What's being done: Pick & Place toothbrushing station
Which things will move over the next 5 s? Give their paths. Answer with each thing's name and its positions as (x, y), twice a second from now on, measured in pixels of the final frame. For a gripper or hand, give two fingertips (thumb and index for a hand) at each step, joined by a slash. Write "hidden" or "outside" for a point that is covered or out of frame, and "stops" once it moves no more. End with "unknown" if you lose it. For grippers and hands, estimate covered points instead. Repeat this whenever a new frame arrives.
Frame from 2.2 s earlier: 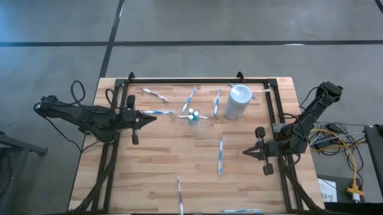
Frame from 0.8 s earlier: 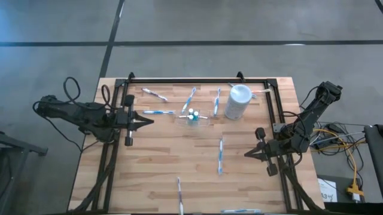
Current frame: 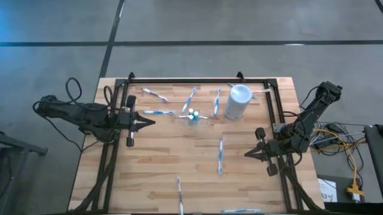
robot's left gripper: (156, 122)/(156, 123) (165, 122)/(165, 122) (171, 111)/(171, 111) (173, 106)/(173, 106) (174, 111)/(174, 111) (185, 121)/(185, 122) (186, 97)/(186, 97) (180, 71)/(180, 71) (180, 63)/(180, 63) (180, 62)/(180, 62) (176, 48)/(176, 48)
robot's right gripper: (245, 156)/(245, 156) (243, 147)/(243, 147) (245, 133)/(245, 133) (245, 133)/(245, 133) (244, 140)/(244, 140) (244, 152)/(244, 152) (245, 153)/(245, 153) (248, 138)/(248, 138) (248, 131)/(248, 131) (246, 123)/(246, 123) (259, 104)/(259, 104)

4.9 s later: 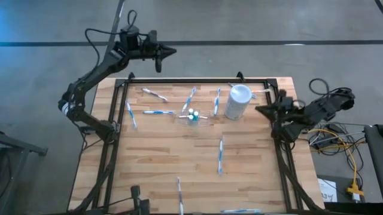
hand on the left: outside outside outside outside (148, 199)/(126, 185) (148, 175)/(138, 153) (126, 154)/(114, 136) (105, 133)/(89, 119) (95, 124)/(78, 110) (93, 127)/(76, 113) (94, 128)/(79, 115)
robot's left gripper: (176, 51)/(176, 51) (177, 42)/(177, 42) (177, 41)/(177, 41) (172, 25)/(172, 25) (173, 14)/(173, 14) outside outside outside outside outside outside
robot's right gripper: (255, 108)/(255, 108) (273, 85)/(273, 85) (282, 78)/(282, 78) (287, 75)/(287, 75) (290, 77)/(290, 77) (293, 70)/(293, 70) (309, 54)/(309, 54) (317, 50)/(317, 50) stops

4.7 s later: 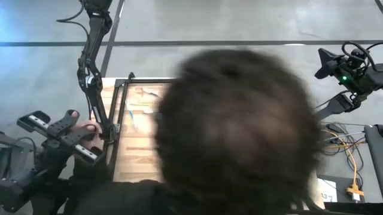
hand on the left: (92, 128)/(75, 114) (96, 129)/(82, 115) (105, 134)/(92, 120) (132, 156)/(115, 139) (159, 178)/(138, 159) outside outside outside outside outside outside
robot's left gripper: outside outside outside outside outside (198, 24)/(198, 24) (199, 49)/(199, 49) (204, 72)/(204, 73) (210, 85)/(210, 86) (219, 82)/(219, 84) (216, 89)/(216, 89)
robot's right gripper: (317, 50)/(317, 50) (323, 46)/(323, 46) (328, 43)/(328, 43) (323, 46)/(323, 46) (314, 57)/(314, 57) (296, 79)/(296, 79) (268, 93)/(268, 93) (258, 102)/(258, 102) (260, 105)/(260, 105) (267, 107)/(267, 107) (263, 110)/(263, 110)

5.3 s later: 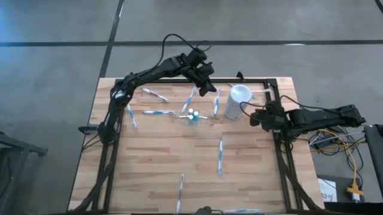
white wipes canister: (238, 102) (238, 102) (235, 100) (227, 100) (219, 99) stops
robot's left gripper: (216, 90)/(216, 90) (211, 86)/(211, 86) (206, 88)/(206, 88) (203, 86)/(203, 86) (202, 85)/(202, 85) (197, 66)/(197, 66) (194, 63)/(194, 64) (191, 59)/(191, 59) stops
robot's right gripper: (255, 110)/(255, 110) (251, 108)/(251, 108) (243, 102)/(243, 102) (227, 102)/(227, 102) (234, 100)/(234, 100) (239, 99)/(243, 97) (234, 95)/(242, 92) (233, 92)/(240, 89) (234, 98)/(241, 95) stops

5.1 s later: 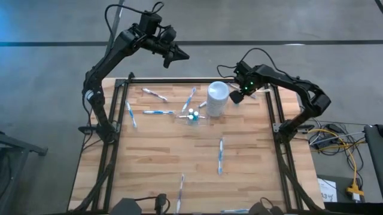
small teal mouthwash bottle: (238, 99) (238, 99) (234, 98) (229, 97) (227, 96) (227, 97) (228, 97) (231, 91) (240, 76) (245, 69) (237, 83)
robot's left gripper: (189, 57)/(189, 57) (189, 57)/(189, 58) (188, 57)/(188, 57) (188, 57)/(188, 57) (188, 59)/(188, 59) (187, 60)/(187, 60) (187, 59)/(187, 59) (187, 59)/(187, 60) (187, 59)/(187, 59) (192, 59)/(192, 60) (198, 64)/(198, 64)
robot's right gripper: (236, 99)/(242, 95) (236, 98)/(240, 96) (238, 94)/(239, 94) (236, 92)/(237, 92) (228, 98)/(233, 95) (224, 101)/(231, 98) (227, 101)/(230, 100) (230, 95)/(231, 94) (241, 74)/(242, 73) (243, 73)/(244, 71) (232, 83)/(232, 81)

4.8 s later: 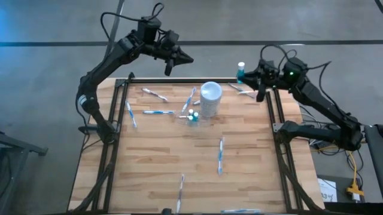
small teal mouthwash bottle: (241, 73) (232, 98) (223, 121) (213, 130) (202, 139) (195, 137) (195, 127) (195, 124) stops
robot's left gripper: (193, 61)/(193, 61) (198, 72)/(198, 73) (153, 93)/(152, 94) (146, 118)/(146, 118) (159, 128)/(158, 129) (166, 121)/(166, 123) (182, 115)/(181, 125) (189, 112)/(188, 123) (193, 115)/(192, 126) (195, 115)/(194, 124) (196, 116)/(195, 125)
robot's right gripper: (238, 78)/(238, 77) (227, 97)/(227, 94) (218, 132)/(217, 129) (198, 150)/(198, 147) (196, 153)/(196, 150) (194, 135)/(195, 132) (195, 127)/(195, 125) (196, 125)/(196, 123) stops

